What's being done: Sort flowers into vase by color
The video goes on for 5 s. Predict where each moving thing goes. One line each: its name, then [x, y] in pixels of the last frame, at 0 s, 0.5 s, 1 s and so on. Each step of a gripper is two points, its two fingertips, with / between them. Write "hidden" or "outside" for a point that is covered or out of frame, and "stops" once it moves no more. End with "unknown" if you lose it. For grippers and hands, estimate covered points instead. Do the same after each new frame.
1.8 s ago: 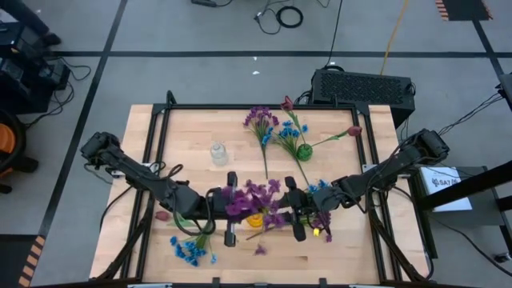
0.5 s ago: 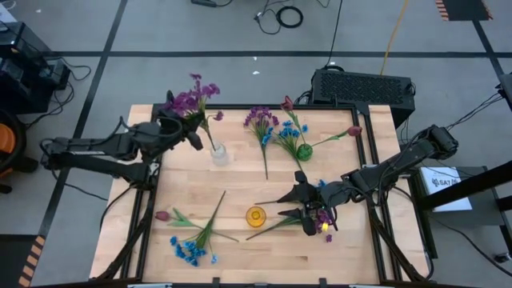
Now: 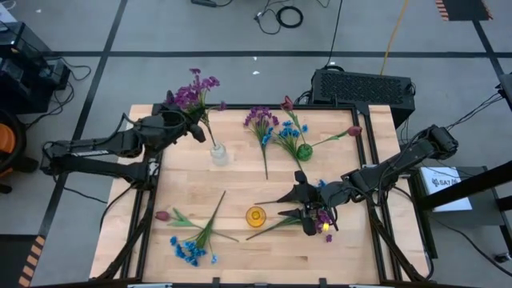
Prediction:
purple flower bunch: [198, 98] [206, 104] [208, 112] [209, 121] stops
robot's left gripper: [203, 107]/[204, 107] [211, 112]/[212, 112] [207, 120]/[213, 124] [205, 133]/[211, 139] [203, 140]/[208, 145] [195, 148]/[199, 153] [191, 166]/[194, 173] [206, 190]/[207, 198] [216, 195]/[216, 204] [229, 197]/[229, 207] [238, 196]/[238, 206]
robot's right gripper: [278, 213]/[277, 202] [278, 213]/[277, 202] [278, 213]/[277, 202] [278, 213]/[277, 202] [279, 213]/[278, 202] [280, 213]/[279, 202] [284, 216]/[284, 206] [310, 224]/[312, 215] [311, 226]/[312, 216] [302, 223]/[302, 214] [303, 223]/[302, 214]

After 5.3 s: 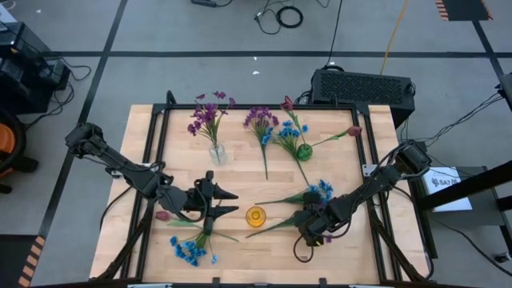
purple flower bunch: [302, 222] [306, 223] [302, 230] [302, 230] [302, 230] [301, 229] [300, 229] [299, 229] [294, 232] [282, 240] [277, 233]
robot's left gripper: [239, 197]/[239, 207] [239, 197]/[239, 207] [249, 205]/[250, 216] [271, 217]/[273, 237] [283, 224]/[284, 244] [280, 224]/[281, 243] [281, 226]/[281, 239] [278, 232]/[278, 236] [269, 228]/[269, 228] [250, 236]/[250, 236] [244, 228]/[244, 228]
robot's right gripper: [303, 222]/[303, 216] [308, 222]/[308, 221] [304, 233]/[304, 233] [306, 232]/[306, 232] [306, 231]/[306, 231] [301, 230]/[301, 230] [302, 229]/[302, 229] [301, 229]/[301, 227] [300, 229]/[300, 219] [300, 219]/[302, 207] [310, 222]/[313, 210]

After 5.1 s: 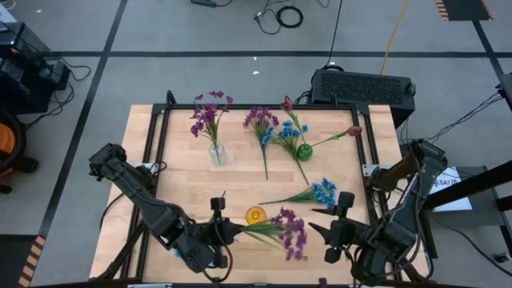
purple flower bunch: [277, 232] [276, 229] [305, 243] [329, 246] [332, 242] [319, 230] [298, 228] [293, 227] [289, 226] [271, 218] [247, 199]
robot's left gripper: [246, 226]/[246, 227] [244, 222]/[244, 222] [274, 241]/[274, 242] [307, 237]/[307, 238] [308, 240]/[308, 241] [300, 219]/[301, 228] [288, 213]/[290, 227] [284, 214]/[286, 228] [284, 217]/[285, 226] [277, 221]/[278, 223] [237, 178]/[238, 180]
robot's right gripper: [309, 221]/[312, 209] [298, 213]/[303, 202] [274, 233]/[275, 220] [277, 242]/[276, 229] [276, 238]/[275, 235] [273, 230]/[273, 230] [273, 225]/[273, 225] [273, 225]/[273, 225] [274, 225]/[274, 225] [279, 228]/[279, 223] [291, 241]/[289, 233]

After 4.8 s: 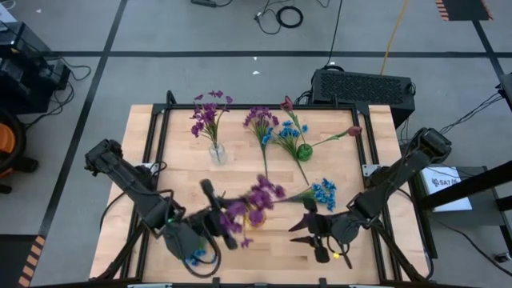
purple flower bunch: [252, 208] [236, 180] [219, 151] [208, 142] [199, 144] [195, 145] [197, 143] stops
robot's left gripper: [250, 196]/[251, 198] [219, 161]/[219, 162] [220, 149]/[221, 151] [218, 146]/[219, 147] [203, 142]/[203, 143] [203, 143]/[204, 144] [205, 141]/[206, 142] [207, 139]/[208, 140] [209, 138]/[210, 140] [208, 138]/[210, 141] [203, 135]/[209, 145]

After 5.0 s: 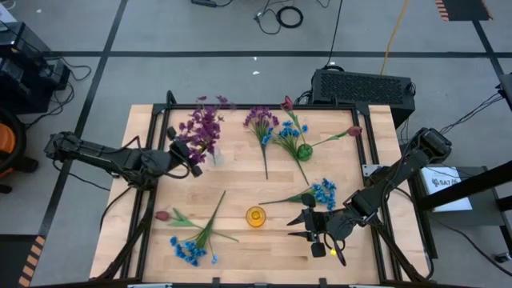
purple flower bunch: [199, 140] [203, 144] [207, 146] stops
purple flower bunch: [262, 130] [262, 130] [262, 130] [262, 130] [262, 130] [262, 130] [262, 130] [262, 130] [243, 136] [239, 141] [245, 129]
robot's left gripper: [203, 135]/[209, 145] [202, 138]/[211, 153] [200, 141]/[208, 158] [192, 143]/[200, 160] [188, 147]/[193, 165] [188, 159]/[190, 178] [191, 164]/[194, 183] stops
robot's right gripper: [288, 234]/[287, 226] [288, 234]/[287, 226] [288, 234]/[287, 226] [286, 226]/[286, 219] [269, 180]/[273, 176] [266, 168]/[271, 165] [265, 166]/[270, 163] [260, 168]/[266, 164] [267, 168]/[269, 167] [269, 170]/[269, 170] [276, 162]/[276, 162]

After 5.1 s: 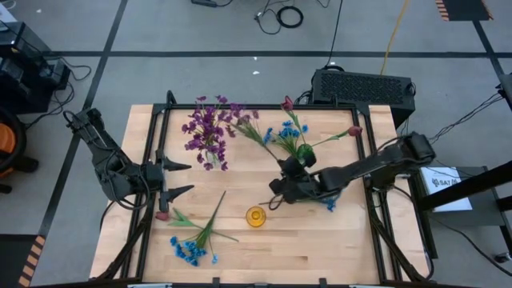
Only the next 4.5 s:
purple flower bunch: [246, 126] [251, 119] [246, 127] [223, 157] [193, 199] [190, 199] [184, 212] [186, 212] [168, 185] [150, 154]
robot's left gripper: [192, 167]/[194, 186] [193, 168]/[195, 187] [199, 172]/[201, 194] [214, 185]/[215, 209] [228, 195]/[229, 220] [227, 195]/[228, 221] [217, 207]/[216, 224] [221, 207]/[221, 215] [212, 194]/[212, 196] [171, 127]/[171, 129]
robot's right gripper: [279, 161]/[279, 161] [291, 157]/[291, 157] [291, 172]/[291, 172] [271, 197]/[271, 197] [251, 211]/[251, 211] [247, 209]/[247, 209] [247, 209]/[247, 209] [247, 209]/[247, 209] [250, 201]/[253, 191] [264, 197]/[269, 183]

